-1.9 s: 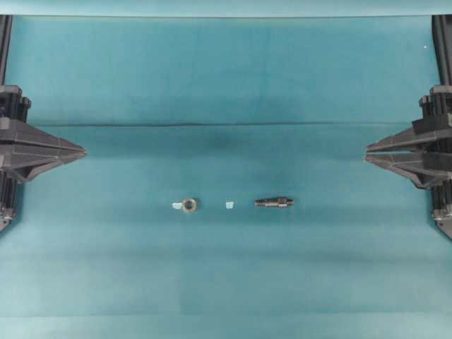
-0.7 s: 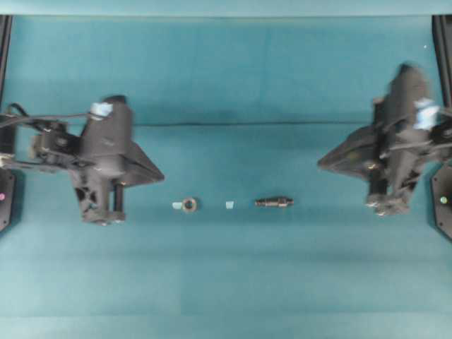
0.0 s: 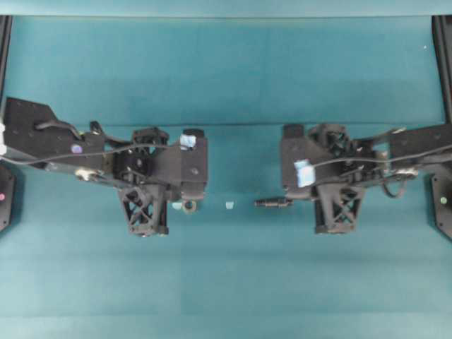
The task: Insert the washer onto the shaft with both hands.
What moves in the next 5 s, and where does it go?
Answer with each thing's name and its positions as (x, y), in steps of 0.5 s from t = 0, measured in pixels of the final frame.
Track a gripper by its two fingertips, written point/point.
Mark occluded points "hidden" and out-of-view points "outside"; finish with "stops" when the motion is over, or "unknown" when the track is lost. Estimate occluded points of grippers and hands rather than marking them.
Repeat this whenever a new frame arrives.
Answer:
robot's left gripper: (186, 193)/(185, 194) (194, 197)/(194, 198) (195, 186)/(196, 210) (191, 182)/(192, 221) (193, 186)/(193, 224) (195, 188)/(196, 225) (195, 188)/(196, 225) (195, 191)/(196, 221) (196, 198)/(196, 214) stops
robot's right gripper: (293, 190)/(293, 190) (284, 195)/(284, 195) (281, 203)/(280, 185) (282, 213)/(280, 172) (281, 217)/(279, 177) (281, 218)/(279, 179) (280, 219)/(278, 180) (283, 212)/(281, 188) (282, 204)/(282, 198) stops

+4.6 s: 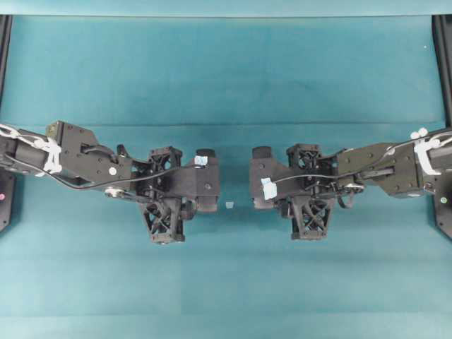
metal ring washer: (189, 205) (189, 204) (188, 204) (184, 201) (186, 195) (197, 192) (214, 189) (225, 189) (234, 189) (239, 190) (242, 192)
dark metal shaft: (273, 201) (273, 200) (274, 199) (277, 193) (269, 189) (269, 194) (263, 194) (259, 193) (255, 191) (252, 192) (252, 194)
robot's left gripper: (196, 198)/(196, 214) (195, 198)/(195, 214) (195, 198)/(195, 214) (192, 192)/(192, 209) (191, 185)/(191, 202) (201, 181)/(201, 199) (217, 179)/(217, 197) (228, 178)/(228, 196) (237, 179)/(238, 197) (241, 178)/(242, 196) (244, 180)/(245, 198)
robot's right gripper: (282, 202)/(282, 197) (283, 200)/(283, 195) (285, 198)/(285, 194) (285, 191)/(285, 187) (277, 191)/(277, 186) (277, 195)/(277, 190) (272, 198)/(272, 193) (266, 196)/(267, 191) (263, 195)/(263, 190) stops

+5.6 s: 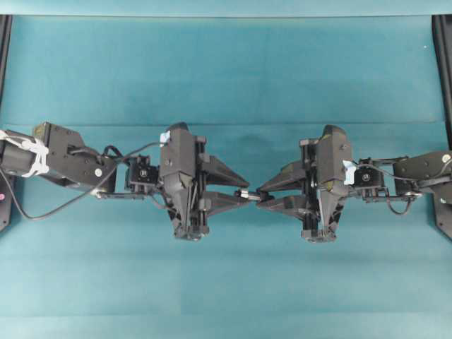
robot's left gripper: (248, 185)/(249, 202) (252, 186)/(253, 204) (254, 186)/(255, 204) (259, 184)/(260, 202) (264, 165)/(268, 208) (240, 162)/(243, 206) (191, 164)/(192, 207) (186, 164)/(187, 207) stops

